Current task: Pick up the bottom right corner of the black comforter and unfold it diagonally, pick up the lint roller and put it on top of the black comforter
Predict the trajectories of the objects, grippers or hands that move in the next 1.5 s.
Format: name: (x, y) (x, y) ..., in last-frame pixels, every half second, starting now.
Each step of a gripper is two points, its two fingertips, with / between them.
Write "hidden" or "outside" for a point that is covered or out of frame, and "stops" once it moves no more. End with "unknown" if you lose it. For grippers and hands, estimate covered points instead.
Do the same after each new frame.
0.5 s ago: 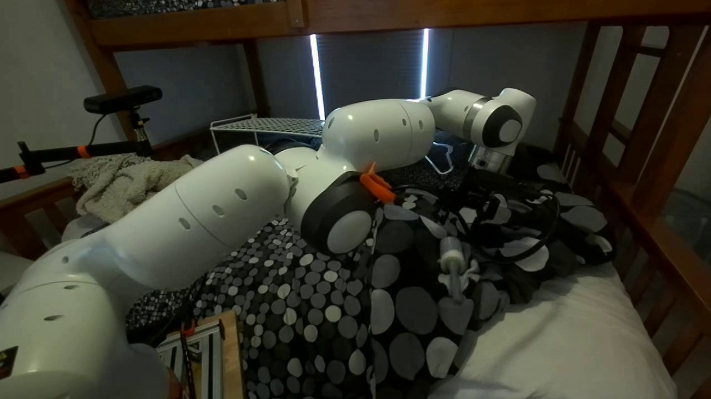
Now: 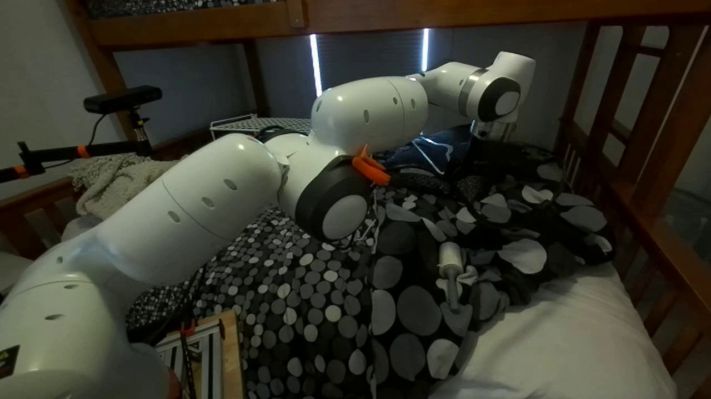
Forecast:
gripper: (484, 197)/(454, 195) (500, 160)/(465, 162) (501, 151)/(464, 152) (500, 150)/(462, 149)

